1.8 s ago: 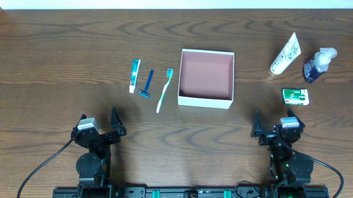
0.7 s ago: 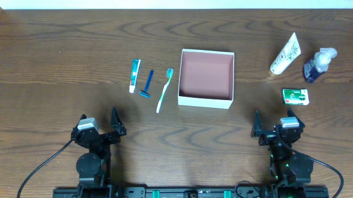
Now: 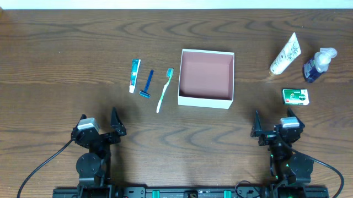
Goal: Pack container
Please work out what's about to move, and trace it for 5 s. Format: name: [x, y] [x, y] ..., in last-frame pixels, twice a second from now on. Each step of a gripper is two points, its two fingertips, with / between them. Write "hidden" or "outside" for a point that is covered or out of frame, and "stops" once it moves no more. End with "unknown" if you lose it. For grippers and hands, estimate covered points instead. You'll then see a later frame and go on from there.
white lotion tube with leaf print: [286, 55] [286, 55] [286, 55] [286, 55] [286, 55] [286, 55] [286, 55] [286, 55] [286, 55] [286, 55] [286, 46]
robot's right gripper: [255, 112]/[286, 110] [247, 115]/[271, 106] [287, 92]/[328, 91] [287, 52]/[325, 47] [285, 49]/[321, 44] [293, 37]/[330, 31] [300, 25]/[336, 21] [294, 37]/[307, 35] [293, 41]/[301, 40] [294, 45]/[294, 45] [292, 45]/[292, 45]

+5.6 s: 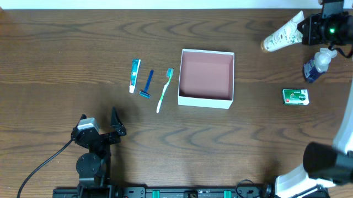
white lotion tube with leaf print: [285, 34] [258, 43] [231, 52] [210, 53] [198, 51] [193, 53] [190, 56] stops
robot's right gripper: [300, 26]/[300, 26] [274, 32]/[274, 32] [237, 42]/[237, 42] [203, 40]/[203, 40] [196, 39]/[196, 39] [191, 40]/[191, 40] [185, 43]/[192, 38] [195, 25]/[220, 13] [306, 17]/[347, 17] [325, 41]/[342, 69] [345, 41]/[343, 73]

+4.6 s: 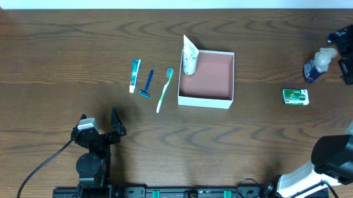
blue soap pump bottle: [318, 65] [318, 65] [318, 65] [318, 65] [318, 65] [319, 67] [320, 69] [320, 70] [316, 60] [311, 50] [277, 38]
robot's right gripper: [333, 45]/[343, 75] [346, 37]/[345, 69] [336, 38]/[339, 67] [331, 42]/[334, 68] [329, 47]/[332, 67] [331, 50]/[332, 65] [332, 52]/[333, 63] [332, 54]/[333, 62] [333, 52]/[334, 60] [328, 37]/[330, 46] [281, 20]/[285, 28]

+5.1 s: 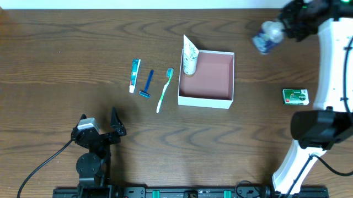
blue soap pump bottle: [270, 36] [233, 36] [220, 44] [214, 53] [212, 59] [210, 61] stops
robot's right gripper: [273, 20]/[277, 27] [233, 21]/[238, 28] [218, 28]/[224, 35] [212, 40]/[218, 46] [209, 42]/[215, 49] [205, 44]/[213, 51] [203, 44]/[211, 51] [201, 37]/[215, 51] [245, 23]/[262, 48] [301, 57]/[308, 84] [298, 77]/[304, 101]

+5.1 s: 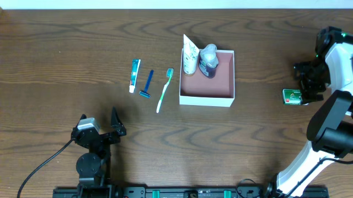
green and white soap box: [296, 97] [296, 97] [296, 97] [296, 97] [296, 97] [296, 98] [293, 86] [262, 66] [240, 68] [222, 75] [208, 85]
robot's right gripper: [296, 80]/[301, 104] [293, 84]/[298, 107] [296, 87]/[300, 110] [294, 88]/[298, 111] [293, 89]/[296, 109] [293, 94]/[294, 105] [289, 84]/[292, 96] [258, 52]/[265, 63] [221, 61]/[233, 70] [211, 68]/[224, 74] [211, 68]/[227, 75]

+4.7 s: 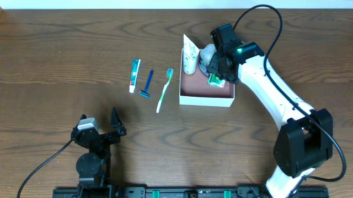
green and white soap box: [218, 79] [202, 89] [199, 91] stops
robot's left gripper: [86, 115]/[113, 108] [86, 115]/[113, 108] [86, 115]/[113, 108] [86, 115]/[113, 108] [86, 115]/[113, 108] [86, 115]/[113, 108] [111, 113]/[137, 116] [109, 121]/[137, 124] [117, 112]/[142, 110] [103, 88]/[130, 84] [109, 87]/[136, 85]
robot's right gripper: [211, 68]/[225, 74] [212, 68]/[230, 75] [246, 53]/[271, 70] [314, 67]/[330, 94] [318, 81]/[331, 109] stops

